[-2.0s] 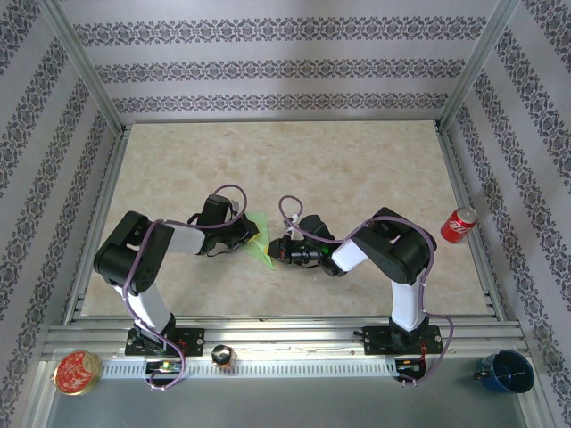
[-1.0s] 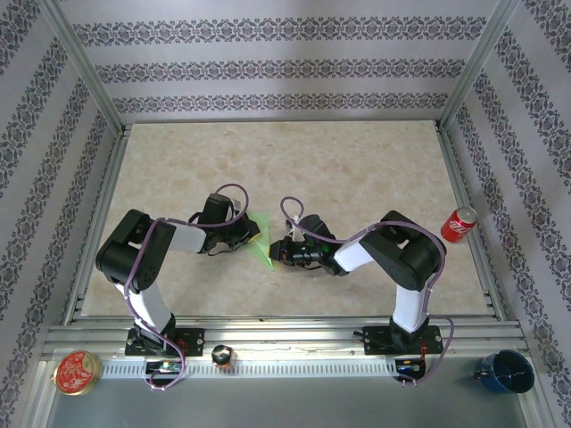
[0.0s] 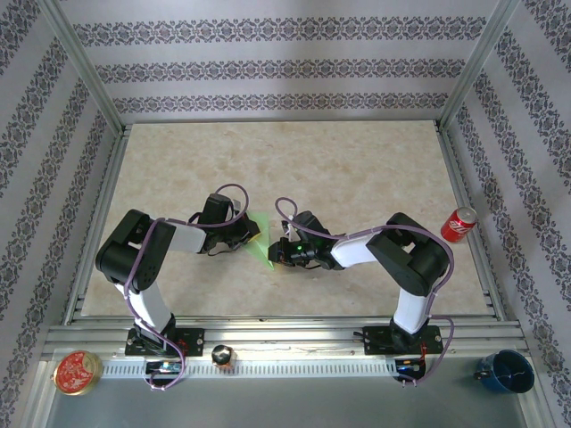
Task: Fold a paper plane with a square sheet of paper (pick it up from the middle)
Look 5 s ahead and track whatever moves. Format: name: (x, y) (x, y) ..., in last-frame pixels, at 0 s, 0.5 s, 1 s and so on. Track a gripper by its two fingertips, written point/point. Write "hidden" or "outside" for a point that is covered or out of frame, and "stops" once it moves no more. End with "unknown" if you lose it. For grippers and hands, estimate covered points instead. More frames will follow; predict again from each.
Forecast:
robot's right gripper: (267, 257)/(270, 258) (268, 258)/(270, 258) (268, 258)/(270, 259) (270, 262)/(272, 263) (271, 264)/(273, 265) (272, 266)/(274, 267) (272, 268)/(275, 269) (270, 255)/(272, 256) (258, 250)/(259, 250) (262, 260)/(263, 261) (267, 268)/(268, 268)

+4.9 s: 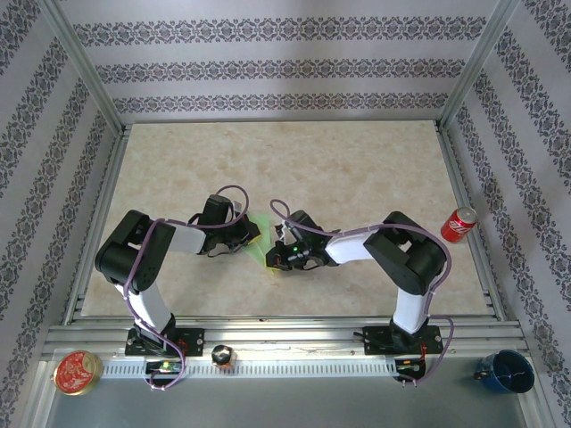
robot's left gripper: (260, 233)/(260, 233) (260, 233)/(260, 233) (259, 233)/(259, 233) (258, 234)/(258, 234) (256, 231)/(258, 229) (264, 236)/(264, 236) (259, 232)/(260, 232) (250, 225)/(251, 224) (241, 212)/(243, 210) (256, 232)/(257, 231) (255, 234)/(256, 234)
robot's right gripper: (265, 265)/(266, 265) (276, 276)/(276, 277) (256, 248)/(256, 248) (259, 249)/(260, 249) (267, 253)/(268, 253) (271, 254)/(271, 254) (271, 255)/(272, 255) (272, 255)/(272, 255) (271, 255)/(272, 255) (272, 255)/(272, 255) (262, 247)/(262, 247)

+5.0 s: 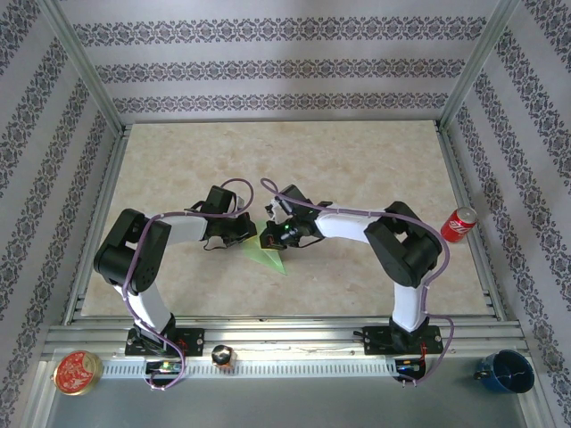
robot's left gripper: (255, 234)/(256, 234) (256, 234)/(256, 234) (256, 234)/(256, 234) (256, 234)/(256, 234) (256, 234)/(256, 234) (257, 235)/(257, 235) (257, 235)/(257, 234) (255, 233)/(255, 233) (238, 219)/(239, 219) (258, 215)/(259, 214) (266, 231)/(266, 230)
robot's right gripper: (261, 247)/(262, 247) (263, 254)/(264, 254) (258, 245)/(259, 246) (282, 267)/(283, 268) (278, 258)/(279, 258) (290, 277)/(291, 277) (271, 249)/(272, 249) (273, 255)/(273, 255) (274, 255)/(274, 255) (274, 255)/(274, 255) (281, 256)/(283, 257)

